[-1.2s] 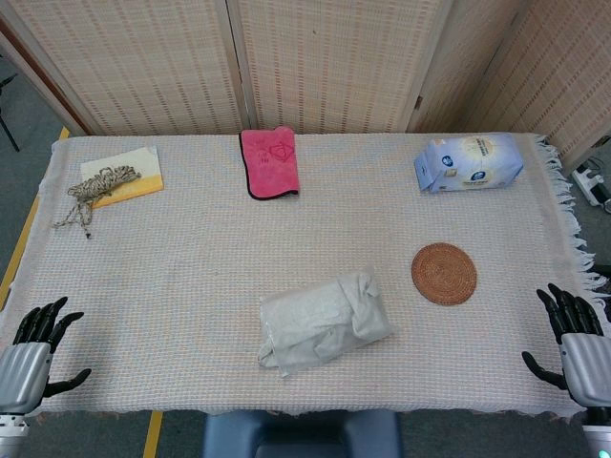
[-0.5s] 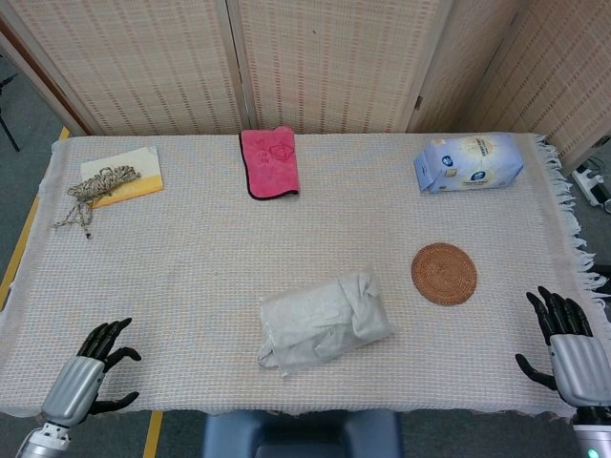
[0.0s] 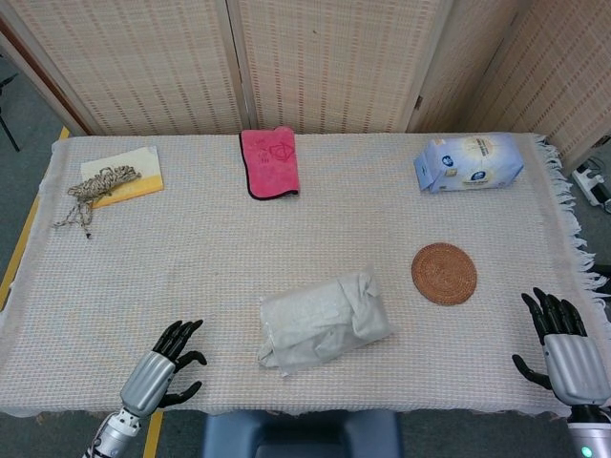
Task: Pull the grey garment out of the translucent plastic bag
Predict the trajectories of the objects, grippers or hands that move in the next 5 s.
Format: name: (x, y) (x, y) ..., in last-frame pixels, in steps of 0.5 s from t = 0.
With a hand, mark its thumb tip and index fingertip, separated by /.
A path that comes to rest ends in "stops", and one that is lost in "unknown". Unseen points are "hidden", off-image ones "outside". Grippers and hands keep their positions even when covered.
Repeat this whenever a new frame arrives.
left robot hand: (200, 383)/(205, 364) (231, 374)/(234, 358) (256, 370)/(259, 354) (263, 367)/(264, 353) (266, 363)/(265, 354) (269, 360)/(268, 356) (268, 364)/(266, 361) (265, 365)/(263, 362) (262, 361)/(260, 358) (260, 357)/(259, 354) (254, 351)/(253, 348)
right robot hand: (514, 356)/(522, 294) (515, 354)/(523, 293) (516, 354)/(525, 292) (518, 353)/(528, 291) (519, 353)/(530, 291) (518, 355)/(528, 292) (494, 356)/(497, 301) (442, 346)/(440, 316) (408, 338)/(408, 326) (395, 336)/(396, 329) (395, 331)/(395, 327)

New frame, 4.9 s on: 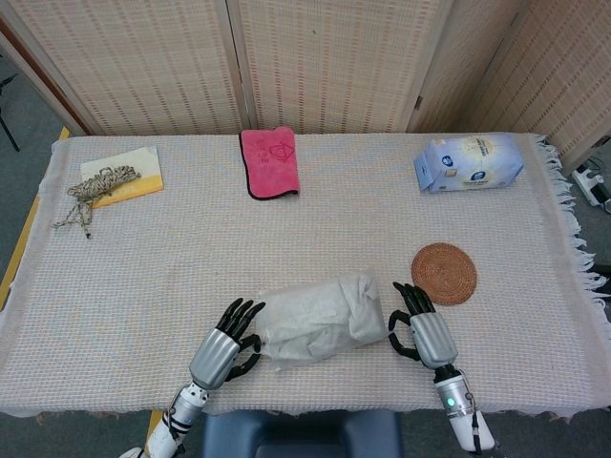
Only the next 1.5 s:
grey garment: (321, 320) (314, 321) (284, 318) (264, 314)
translucent plastic bag: (322, 319) (342, 314) (384, 294) (415, 287)
left robot hand: (259, 354)/(258, 351) (237, 340)/(236, 337) (190, 318)/(188, 315) (170, 318)/(165, 282)
right robot hand: (390, 334)/(390, 330) (414, 320)/(414, 316) (455, 303)/(457, 298) (490, 301)/(491, 279)

